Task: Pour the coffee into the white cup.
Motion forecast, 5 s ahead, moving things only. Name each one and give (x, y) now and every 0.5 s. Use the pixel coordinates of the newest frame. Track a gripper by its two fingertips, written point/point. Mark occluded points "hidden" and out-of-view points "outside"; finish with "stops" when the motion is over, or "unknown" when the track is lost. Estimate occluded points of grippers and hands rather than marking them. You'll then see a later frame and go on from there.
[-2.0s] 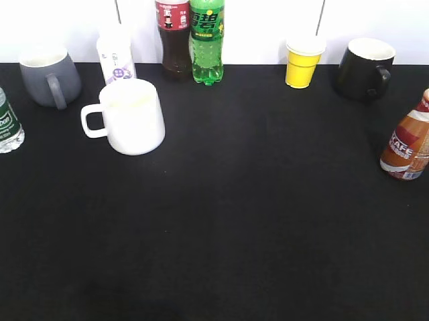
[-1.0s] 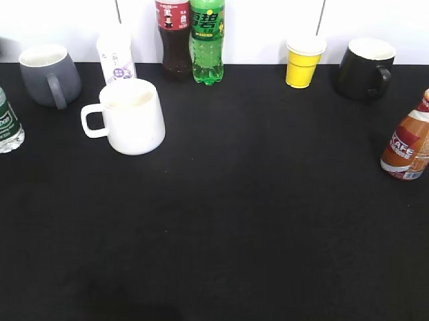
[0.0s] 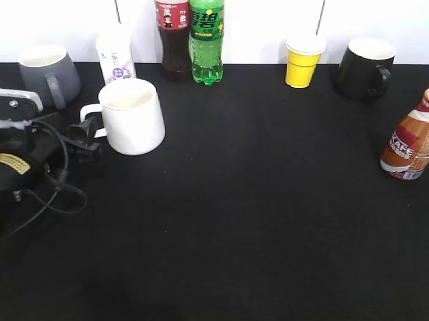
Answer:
white mug: (128, 116) (128, 116) (126, 116) (118, 118) (168, 126) (187, 128) (188, 129) (187, 129) (187, 129) (195, 132) (257, 140)
Nescafe coffee bottle: (412, 136) (412, 136) (412, 136) (412, 136) (412, 136) (412, 136) (412, 136) (412, 136) (413, 137) (411, 127) (385, 45)
robot's left gripper: (60, 121)/(91, 122) (63, 122)/(94, 123) (63, 113)/(91, 115) (85, 103)/(88, 103) (165, 92)/(168, 94) (168, 92)/(172, 94) (168, 91)/(171, 93) (167, 91)/(171, 93) (166, 90)/(171, 92) (167, 90)/(171, 93) (246, 95)/(251, 99)
robot's right gripper: outside outside outside outside outside outside outside (406, 160)/outside (388, 132)/outside (392, 132)/(427, 134) (349, 56)/(384, 31)

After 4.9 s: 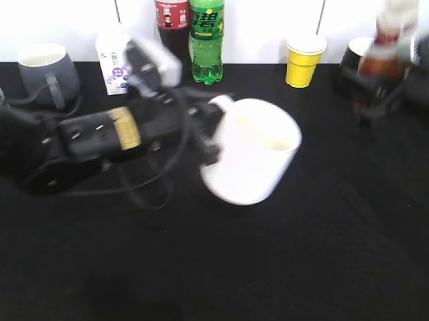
white mug: (250, 150) (292, 102) (311, 103) (312, 103) (313, 108) (313, 110) (311, 92) (240, 95) (145, 110) (142, 111) (139, 112)
Nescafe coffee bottle: (383, 55) (389, 5) (383, 1) (385, 2) (393, 4) (396, 6) (391, 3) (389, 8) (389, 17) stops
robot's left gripper: (232, 102)/(237, 106) (263, 52)/(268, 54) (282, 56)/(286, 58) (282, 56)/(286, 58) (286, 60)/(290, 62) (286, 61)/(290, 62) (291, 45)/(295, 46) (197, 60)/(200, 61) (114, 84)/(118, 85) (110, 83)/(114, 83) (109, 95)/(117, 96)
robot's right gripper: (347, 75)/(382, 57) (356, 4)/outside outside outside outside outside outside (358, 2)/outside stops

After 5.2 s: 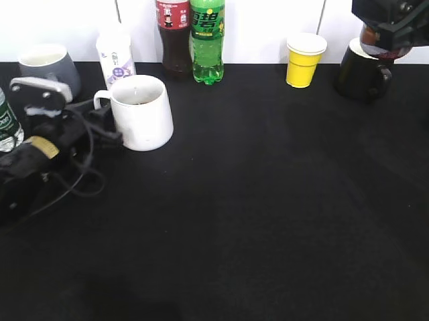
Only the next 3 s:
Nescafe coffee bottle: (388, 16) (350, 46) (334, 90) (332, 94) stops
robot's left gripper: (101, 105)/(115, 107) (58, 95)/(77, 100) (61, 91)/(79, 97) (64, 101)/(82, 107) (29, 123)/(50, 126) outside outside
robot's right gripper: (357, 0)/outside (316, 58)/(345, 47) (307, 100)/(334, 93) (310, 123)/(344, 115) (382, 143)/(425, 138) outside outside

